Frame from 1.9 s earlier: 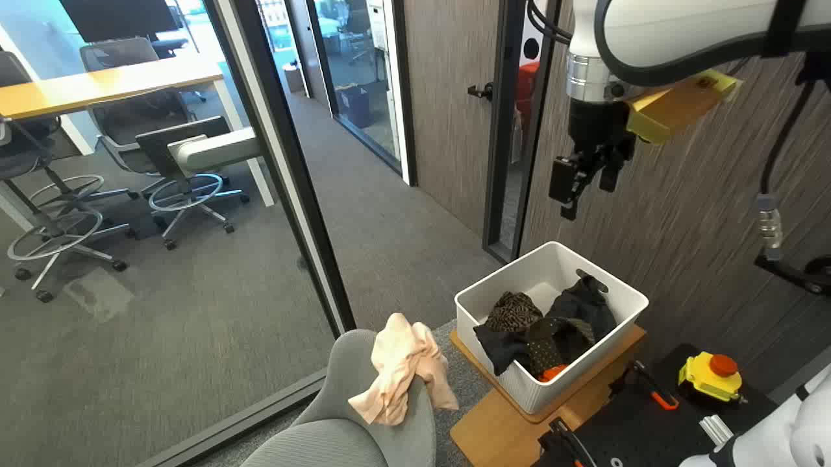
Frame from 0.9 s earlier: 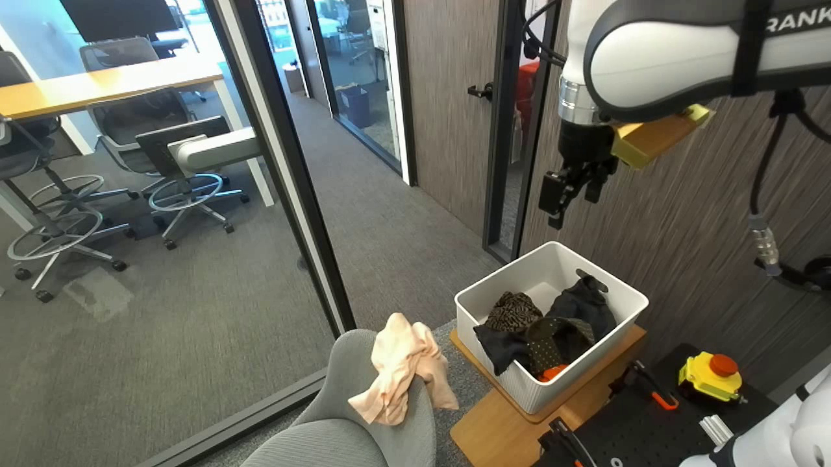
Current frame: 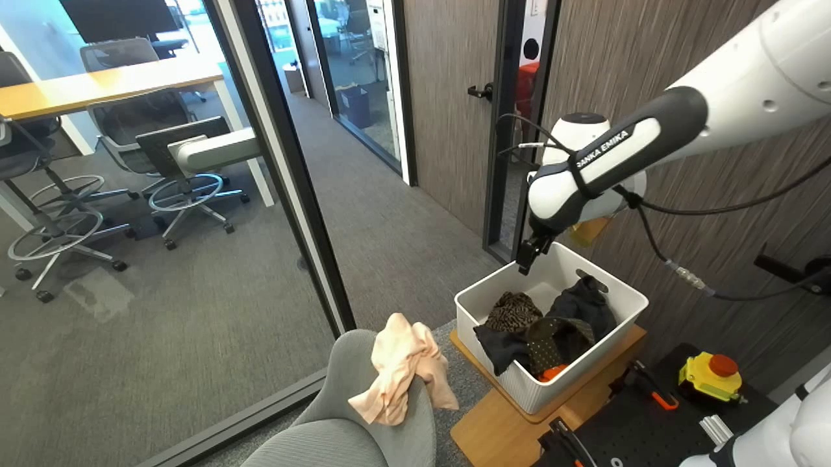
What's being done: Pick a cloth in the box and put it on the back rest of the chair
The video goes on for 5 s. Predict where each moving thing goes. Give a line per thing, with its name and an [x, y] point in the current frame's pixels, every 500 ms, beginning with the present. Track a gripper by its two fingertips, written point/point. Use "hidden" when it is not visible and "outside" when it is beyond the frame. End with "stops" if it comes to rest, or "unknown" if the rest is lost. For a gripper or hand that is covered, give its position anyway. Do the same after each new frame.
brown animal-print cloth: [513, 315] [513, 315] [513, 315] [513, 317] [513, 317] [513, 318] [514, 317] [514, 317] [509, 319] [501, 321] [484, 307]
gripper: [542, 252]/[524, 272] [520, 274]/[505, 289] [522, 291]/[509, 306] [525, 302]/[512, 317] [525, 305]/[512, 320] [525, 305]/[512, 319] [523, 311]/[515, 319] [520, 314]/[518, 316] [512, 320]/[511, 322] [499, 315]/[498, 316] [485, 297]/[484, 297]

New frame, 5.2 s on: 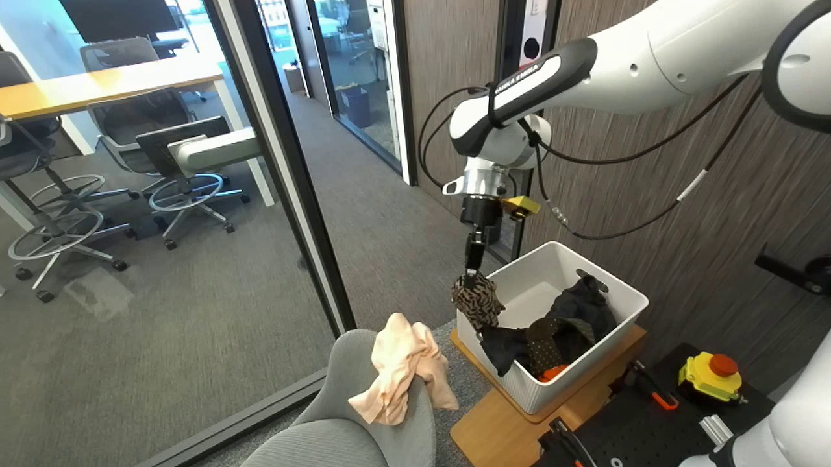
brown animal-print cloth: [478, 301] [422, 301] [403, 284] [388, 294] [378, 307] [382, 324] [384, 338] [384, 346] stops
gripper: [471, 288]/[471, 289] [432, 257]/[433, 258] [406, 242]/[408, 243] [386, 259]/[387, 259] [372, 272]/[374, 273] [373, 290]/[374, 290] [382, 310]/[384, 311] [391, 325]/[392, 326] [389, 325]/[390, 327] [384, 314]/[390, 319] [387, 300]/[393, 307]

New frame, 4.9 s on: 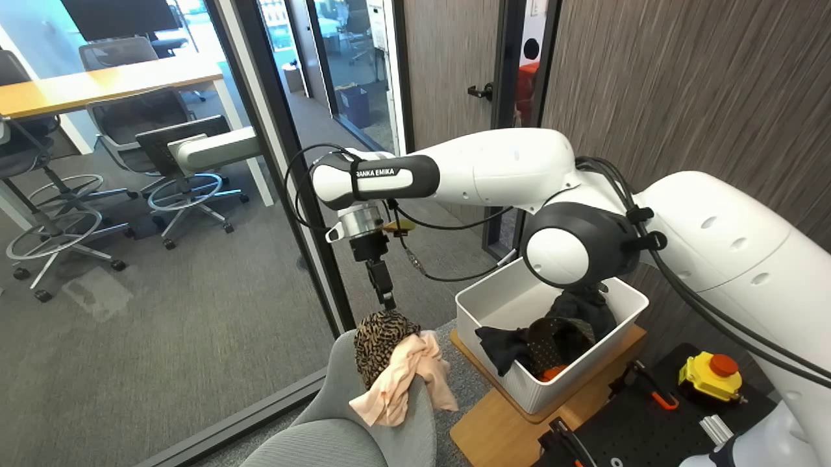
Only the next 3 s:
gripper: [386, 303]/[392, 309] [398, 266]/[397, 275] [414, 229]/[404, 242] [436, 216]/[420, 231] [483, 220]/[463, 236] [556, 243]/[536, 265] [605, 248]/[580, 271]

